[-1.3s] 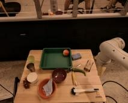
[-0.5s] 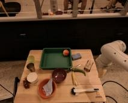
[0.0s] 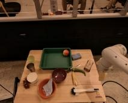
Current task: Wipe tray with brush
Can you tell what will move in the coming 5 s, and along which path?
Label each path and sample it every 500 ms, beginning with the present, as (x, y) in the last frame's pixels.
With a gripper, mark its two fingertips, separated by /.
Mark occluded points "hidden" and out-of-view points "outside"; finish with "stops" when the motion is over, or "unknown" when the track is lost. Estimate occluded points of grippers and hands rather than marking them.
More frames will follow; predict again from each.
robot's right gripper: (101, 80)/(98, 65) (100, 84)/(97, 69) (98, 89)/(95, 73) (96, 93)/(93, 77) (95, 96)/(91, 80) (94, 97)/(89, 81) (93, 99)/(89, 83) (92, 99)/(88, 83) (91, 99)/(88, 83) (91, 99)/(88, 83) (91, 98)/(88, 85)

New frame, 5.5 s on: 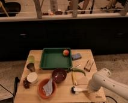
white dish brush with black bristles: (85, 90) (84, 87) (83, 84) (81, 80) (78, 76) (75, 73) (73, 70) (71, 68) (69, 65) (68, 62) (69, 60)
yellow banana: (74, 79) (74, 78) (73, 77) (72, 74) (70, 72) (70, 71) (69, 70) stops
robot's right gripper: (90, 94)/(89, 88) (89, 89)/(89, 87) (88, 85)/(88, 84) (85, 81)/(85, 80) (83, 78)/(83, 76) (79, 75)/(79, 73) (76, 72)/(76, 71) (73, 69)/(73, 68) (71, 66)/(71, 65) (70, 64)/(70, 63) (70, 62)/(70, 61)

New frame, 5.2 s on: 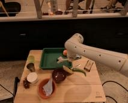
white dish brush with black bristles: (69, 59) (69, 57) (71, 54) (71, 52) (72, 51) (71, 51) (70, 50) (68, 51) (67, 51) (66, 51) (64, 52)
robot's right gripper: (70, 61)/(70, 60) (71, 59)/(71, 57) (72, 56)/(73, 55) (74, 54)/(74, 53) (74, 53)/(74, 52) (73, 53)/(73, 51) (72, 52)/(72, 51) (70, 52)/(70, 51) (69, 53)/(69, 52) (68, 53)/(68, 52) (67, 54)/(67, 53)

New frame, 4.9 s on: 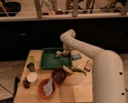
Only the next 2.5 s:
white dish brush with black bristles: (64, 52) (63, 53) (62, 54) stops
robot's right gripper: (67, 54)/(67, 53) (66, 54)/(66, 53) (65, 55)/(65, 54) (65, 55)/(65, 54) stops

